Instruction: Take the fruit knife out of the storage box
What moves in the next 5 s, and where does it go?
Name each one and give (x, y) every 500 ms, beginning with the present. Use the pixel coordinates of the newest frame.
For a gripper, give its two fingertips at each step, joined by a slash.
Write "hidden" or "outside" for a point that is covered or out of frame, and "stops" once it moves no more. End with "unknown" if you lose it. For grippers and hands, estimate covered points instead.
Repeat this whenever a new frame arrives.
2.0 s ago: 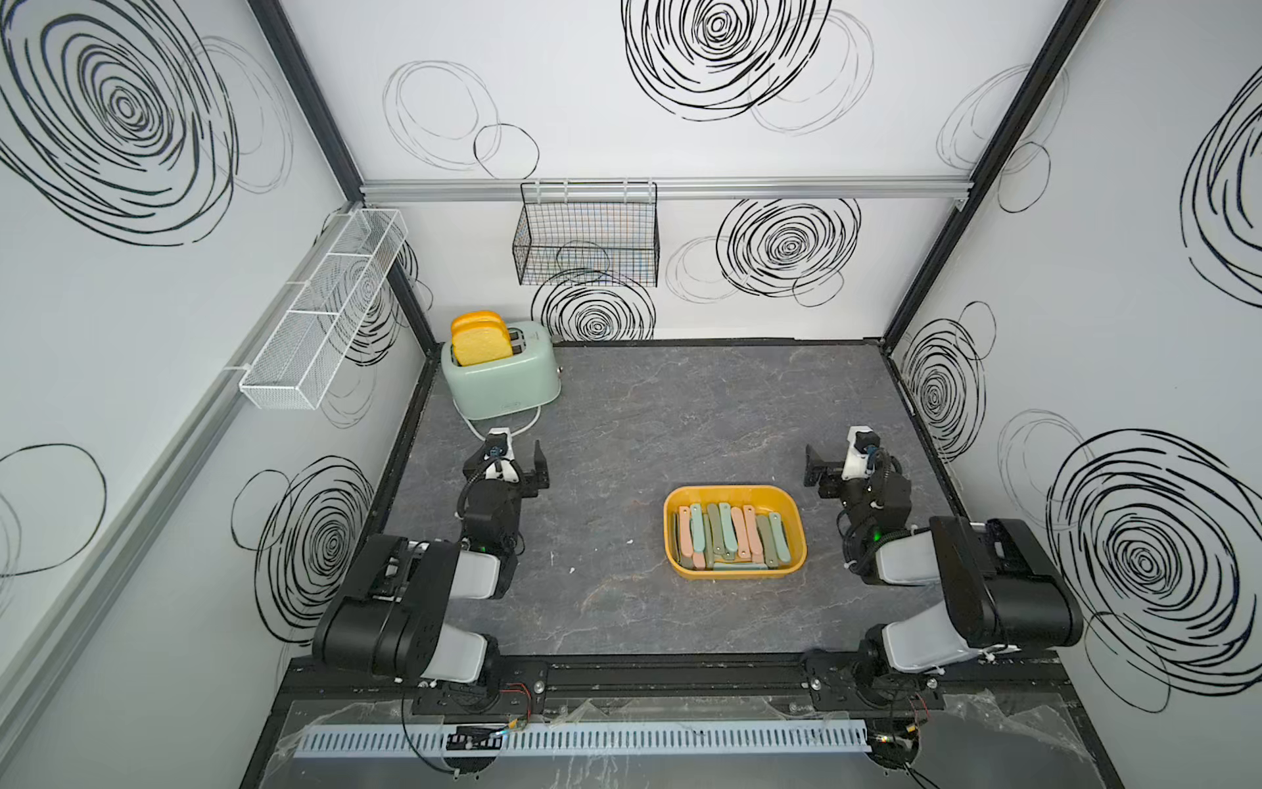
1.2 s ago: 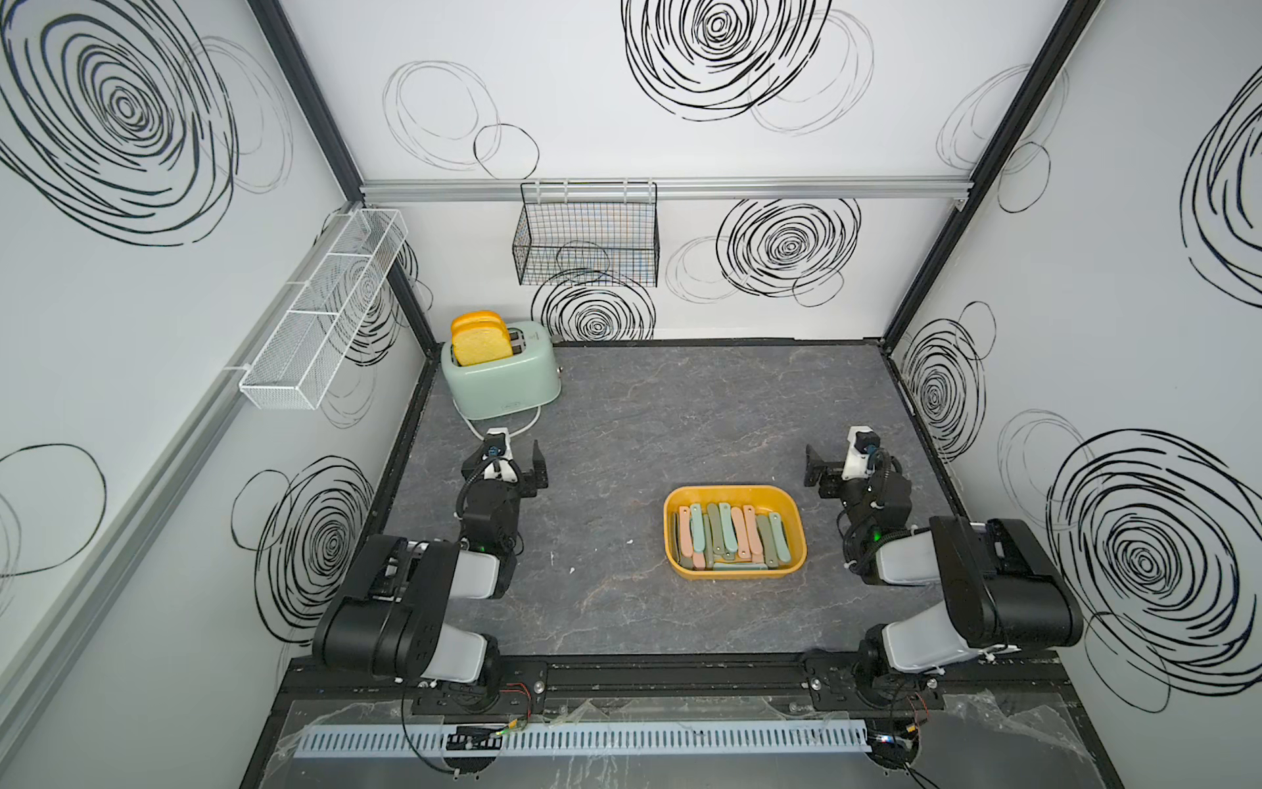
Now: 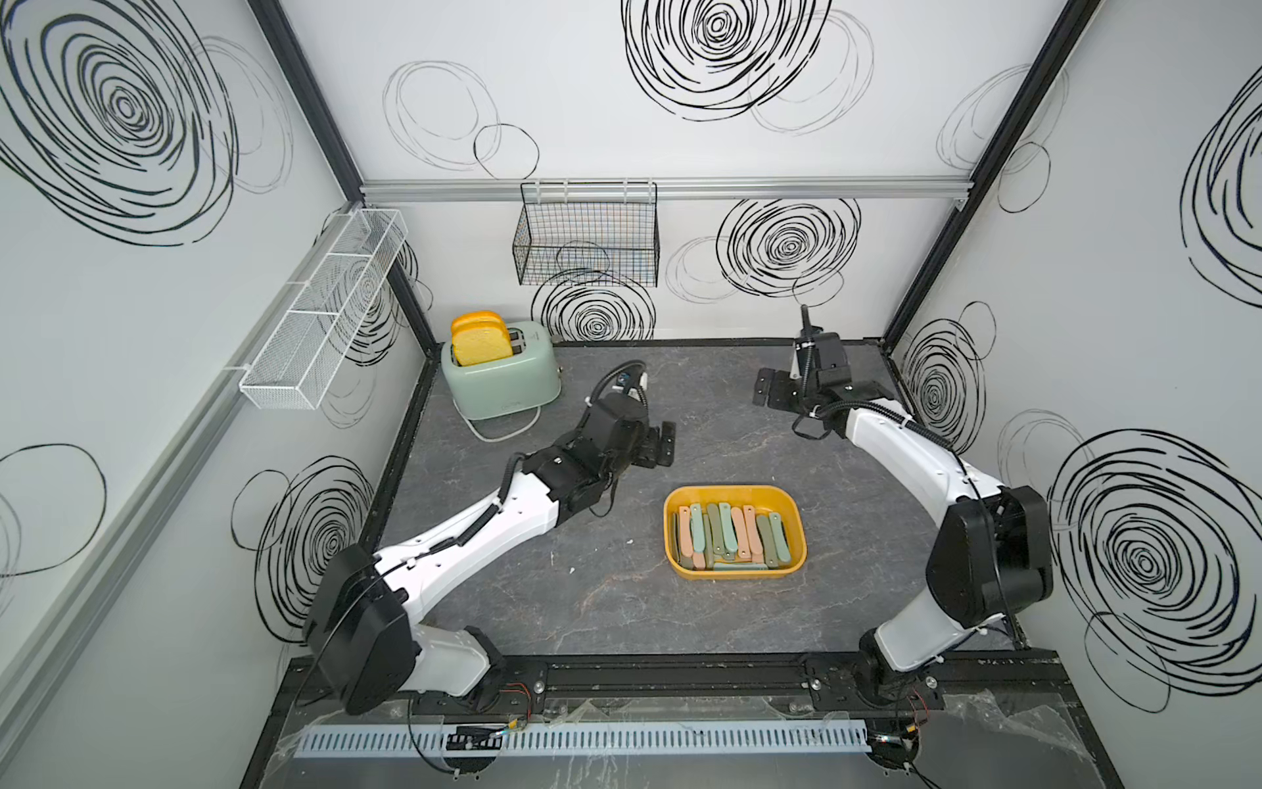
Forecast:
yellow storage box: (734, 531) (734, 531) (734, 531) (719, 526) (674, 515) stops
pink fruit knife: (741, 533) (741, 533) (741, 533) (725, 528) (682, 513) stops
mint green fruit knife: (728, 527) (728, 527) (728, 527) (711, 522) (668, 509) stops
pink fruit knife: (753, 531) (753, 531) (753, 531) (736, 525) (694, 509) stops
left gripper: (635, 420)/(670, 426) (670, 501)/(684, 493) (663, 515)/(676, 511) (646, 515)/(659, 511) (600, 513)/(613, 505) (607, 515)/(609, 480) (597, 523)/(597, 485) (596, 527)/(596, 489) (596, 533)/(596, 494) stops
right gripper: (759, 373)/(757, 402) (745, 428)/(739, 462) (755, 458)/(749, 491) (743, 472)/(739, 504) (702, 486)/(703, 514) (677, 494)/(693, 503) (663, 499)/(682, 503) (665, 499)/(685, 501) (671, 505)/(690, 503) stops

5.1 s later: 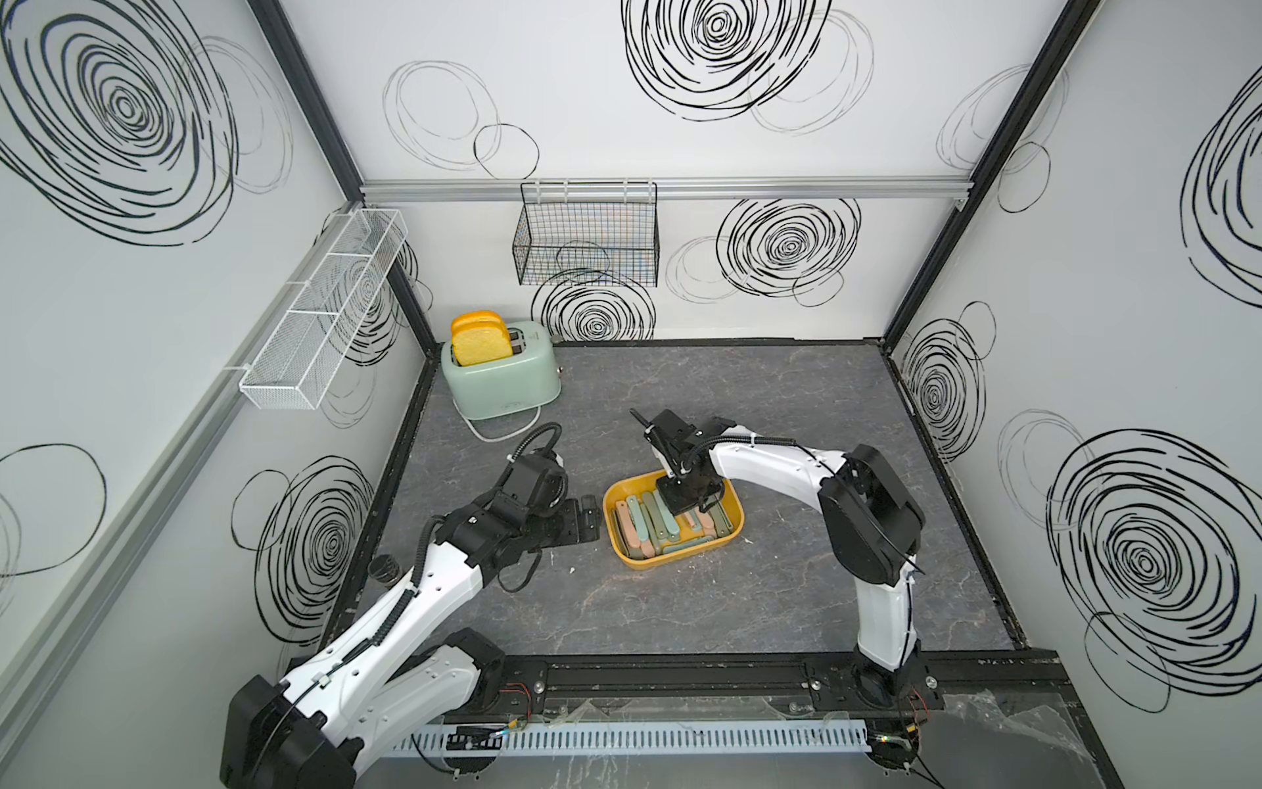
pink fruit knife: (688, 511) (705, 477) (768, 442) (809, 435) (810, 438) (810, 438) hidden hidden (810, 438) stops
left gripper: (596, 538)/(596, 499) (617, 532)/(617, 494) (657, 524)/(658, 485) (680, 525)/(684, 485) (683, 531)/(689, 491) (657, 532)/(663, 491) (633, 541)/(636, 500) (621, 550)/(623, 508) (612, 555)/(613, 512) (607, 560)/(607, 517) (606, 565)/(606, 522)
right gripper: (678, 511)/(692, 505) (696, 476)/(710, 472) (758, 445)/(772, 441) (792, 438)/(808, 434) (779, 436)/(799, 433) (737, 427)/(757, 426) (711, 453)/(731, 451) (695, 479)/(715, 476) (689, 487)/(709, 483) (685, 501)/(704, 497) (680, 516)/(697, 512)

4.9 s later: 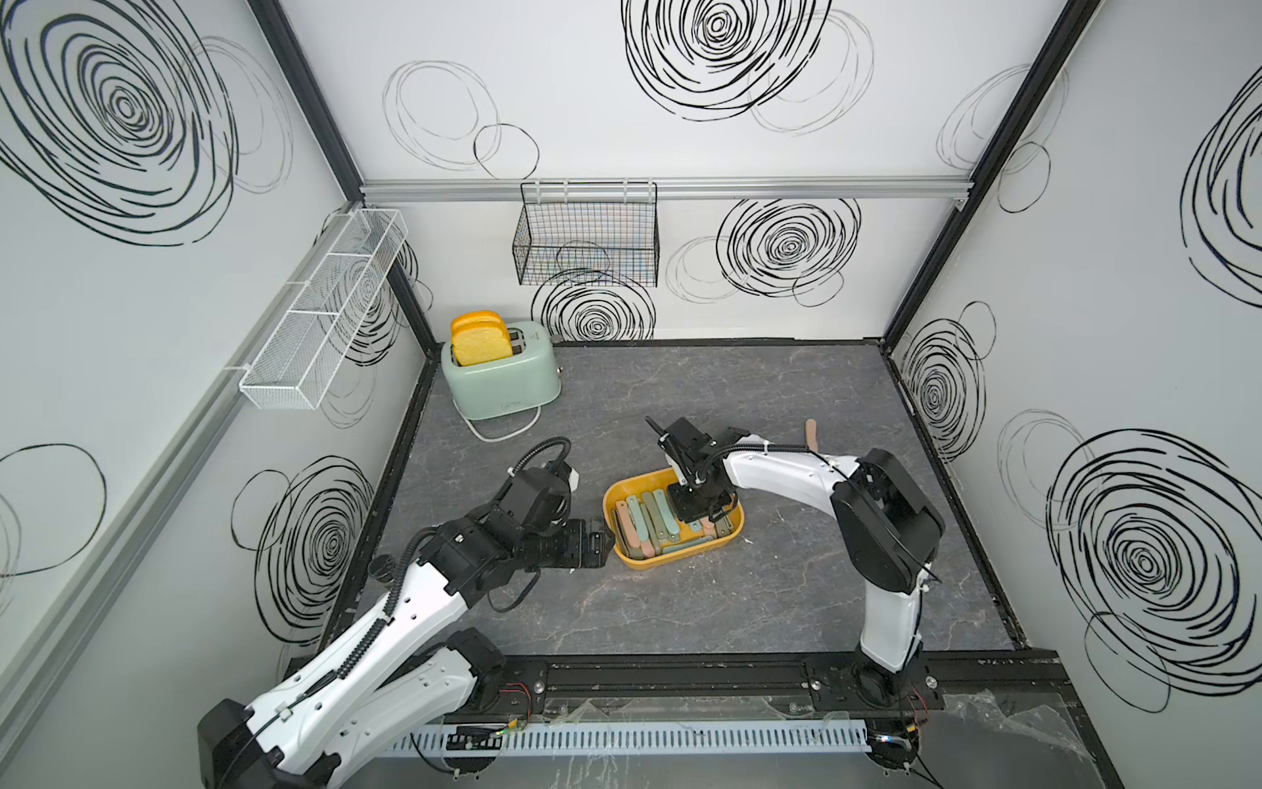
mint green fruit knife: (688, 509) (688, 511) (686, 507) (685, 488) (710, 460) (759, 438) (754, 419) (757, 417) (758, 415) (769, 425) (791, 438)
left gripper: (605, 566)/(605, 523) (607, 561)/(607, 518) (608, 556)/(608, 512) (612, 548)/(612, 504) (632, 530)/(634, 488) (670, 505)/(674, 466) (698, 479)/(702, 439) (697, 474)/(700, 435) (688, 480)/(690, 441) stops
right gripper: (680, 517)/(698, 513) (679, 514)/(693, 508) (676, 507)/(690, 502) (676, 486)/(690, 482) (709, 454)/(724, 452) (775, 420)/(793, 422) (771, 416)/(791, 419) (753, 407)/(774, 409) (749, 412)/(766, 412) (762, 422)/(775, 422) (781, 428)/(797, 428)

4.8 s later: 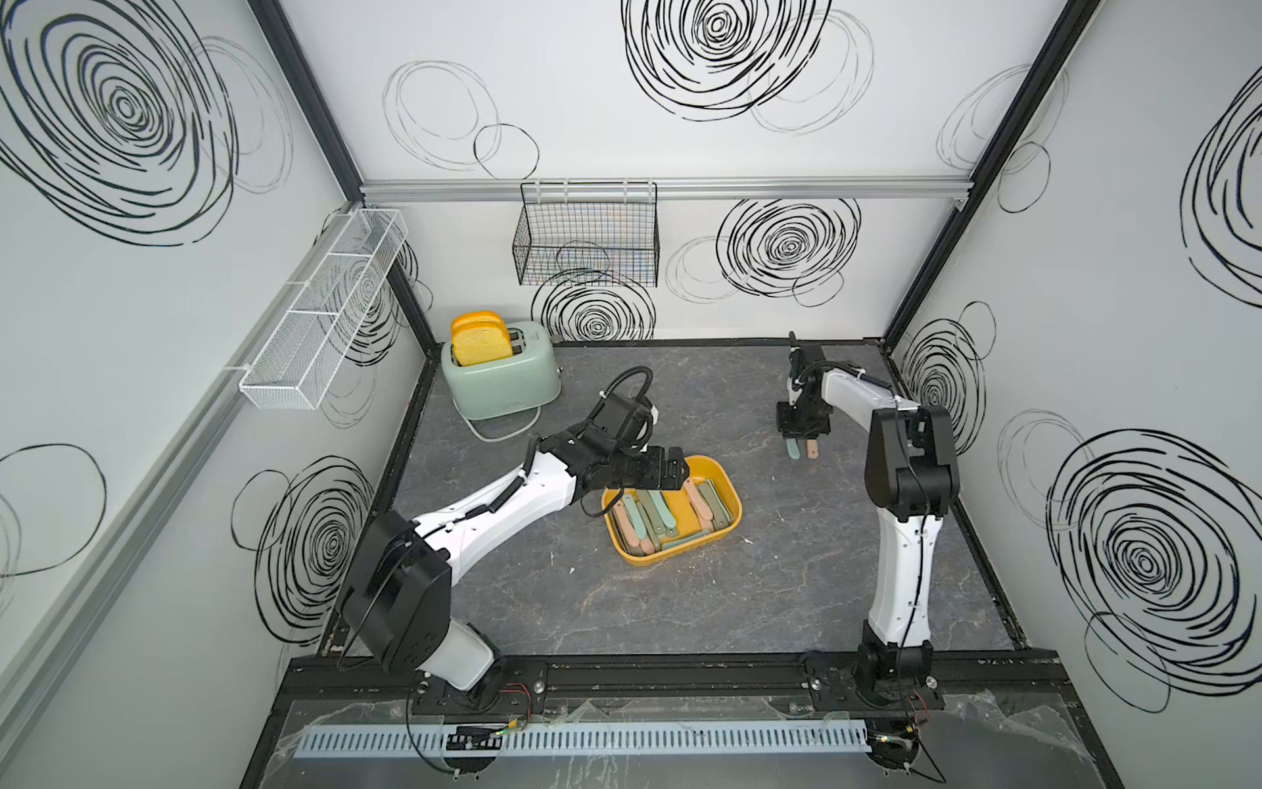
left gripper: (682, 487)/(684, 450) (682, 485)/(682, 448) (653, 515)/(654, 474) (625, 544)/(626, 500) (610, 559)/(612, 513) (607, 561)/(608, 516) stops
right gripper: (783, 434)/(797, 434) (779, 420)/(799, 420) (742, 456)/(762, 454) (705, 492)/(725, 488) (690, 508)/(709, 502) (687, 501)/(704, 496) (684, 491)/(702, 488) (682, 492)/(700, 489) (676, 507)/(694, 501) stops

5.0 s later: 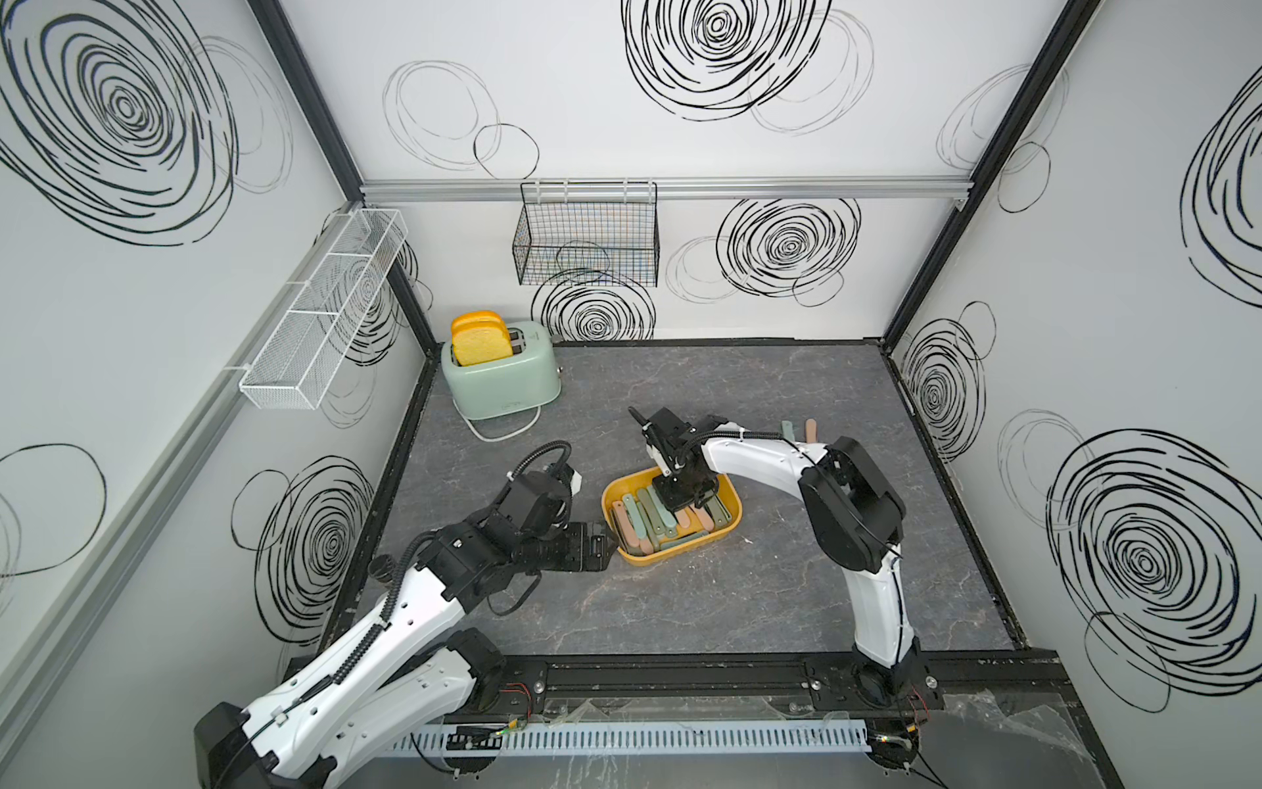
pink fruit knife: (688, 509) (688, 509) (688, 509) (686, 507) (679, 494) (682, 475) (708, 453) (749, 434) (767, 434) (775, 434) (777, 434)
left gripper: (605, 570)/(605, 525) (605, 572)/(605, 527) (605, 574)/(605, 529) (605, 574)/(605, 529) (609, 568)/(609, 523) (627, 543)/(629, 499) (661, 506)/(662, 466) (705, 464)/(707, 426) (719, 453)/(720, 415) (718, 458)/(720, 419) (696, 477)/(698, 436)
right gripper: (676, 509)/(690, 503) (676, 507)/(690, 501) (676, 507)/(690, 501) (674, 505)/(688, 499) (671, 494)/(685, 490) (675, 475)/(688, 471) (700, 453)/(714, 450) (741, 432)/(755, 432) (759, 429)/(773, 429) (767, 422)/(784, 422) (747, 415)/(766, 417)

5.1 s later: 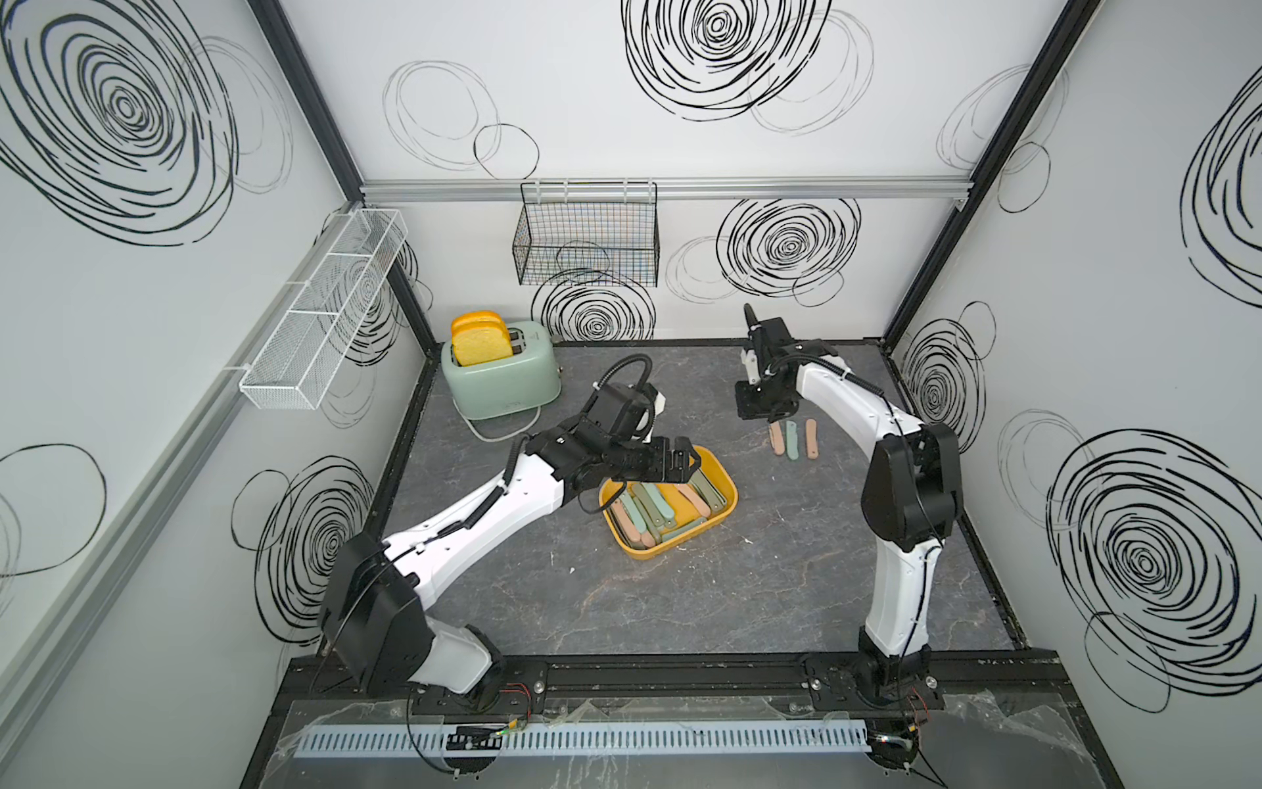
pink fruit knife: (692, 497) (692, 497) (692, 497) (691, 499) (685, 495) (683, 489) (683, 484) (678, 458) (743, 420) (761, 434) (760, 432)
left gripper: (690, 481)/(692, 440) (641, 535)/(643, 489) (627, 552)/(629, 507) (626, 552)/(628, 507) (625, 551)/(627, 507) (625, 548)/(627, 504) (630, 539)/(632, 496) (647, 515)/(647, 471) (676, 479)/(676, 440) (714, 458)/(714, 418) (715, 458)/(715, 418)
right gripper: (741, 414)/(761, 416) (684, 487)/(704, 483) (682, 501)/(701, 495) (681, 503)/(697, 497) (676, 498)/(691, 492) (674, 493)/(688, 487) (674, 486)/(688, 480) (670, 462)/(684, 456) (735, 420)/(749, 420) (753, 432)/(767, 432) (750, 422)/(769, 422)

